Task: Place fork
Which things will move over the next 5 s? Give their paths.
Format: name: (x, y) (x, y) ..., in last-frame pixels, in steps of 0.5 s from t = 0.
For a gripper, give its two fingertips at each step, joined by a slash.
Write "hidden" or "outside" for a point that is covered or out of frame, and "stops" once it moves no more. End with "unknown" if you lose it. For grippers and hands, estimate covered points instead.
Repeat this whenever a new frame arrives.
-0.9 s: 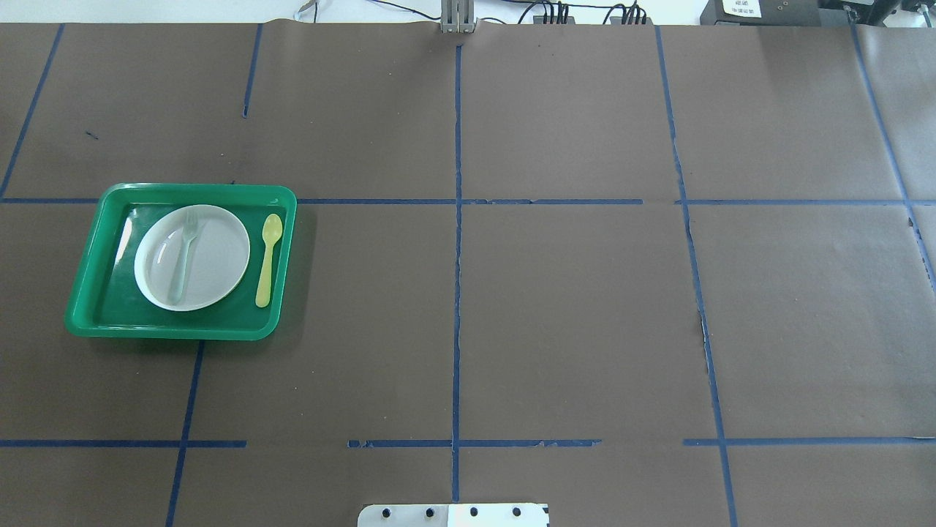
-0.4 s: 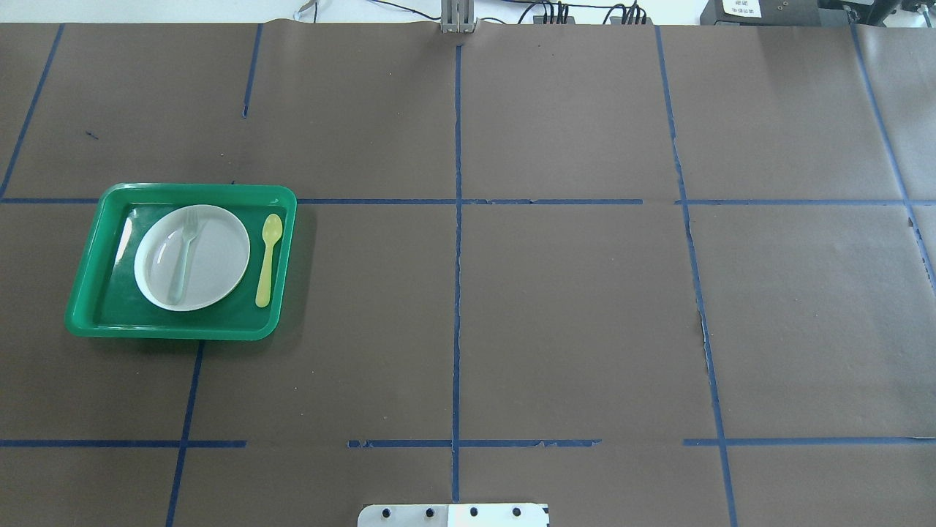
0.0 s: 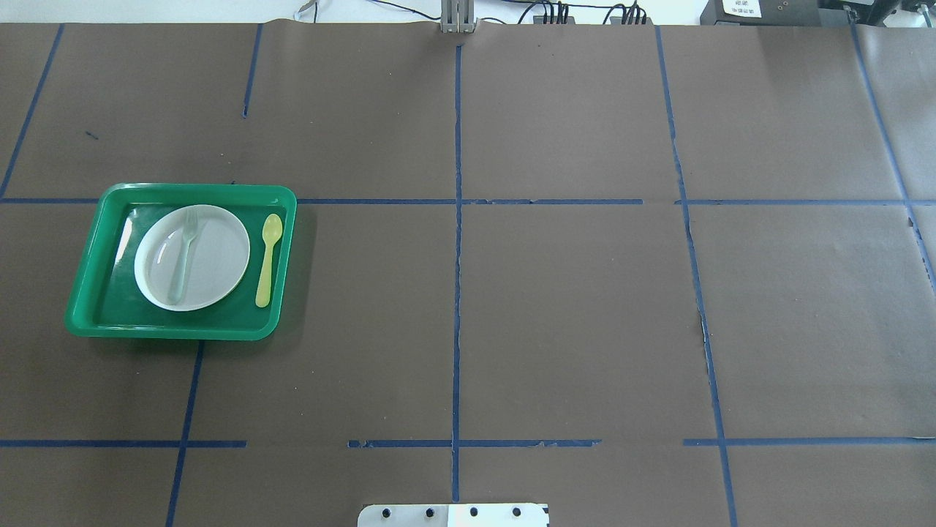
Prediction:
pale green plastic fork: (184, 256) (184, 256) (184, 256) (184, 256) (184, 256) (184, 256) (180, 252) (174, 244) (150, 245) (124, 248) (117, 247)
black robot gripper: outside outside outside (159, 227)/(103, 227) (195, 244)/(140, 246) (201, 257)/(153, 257) (196, 259)/(161, 259) (182, 253)/(166, 253) (157, 253)/(144, 253) (130, 255)/(117, 255) (122, 255)/(109, 255)

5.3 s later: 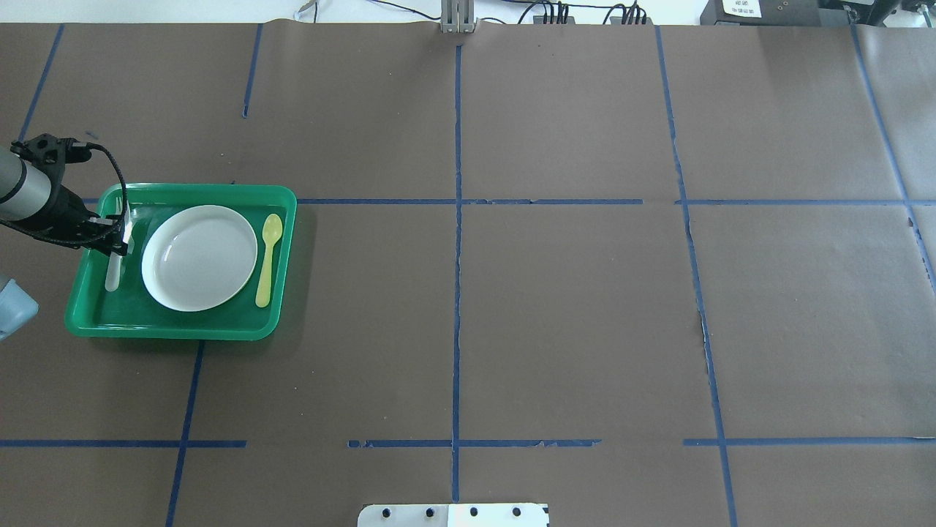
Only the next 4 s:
black robot gripper: (126, 253)/(113, 253) (116, 238)/(85, 238) (106, 224)/(58, 224) (101, 215)/(42, 215) outside outside outside outside outside

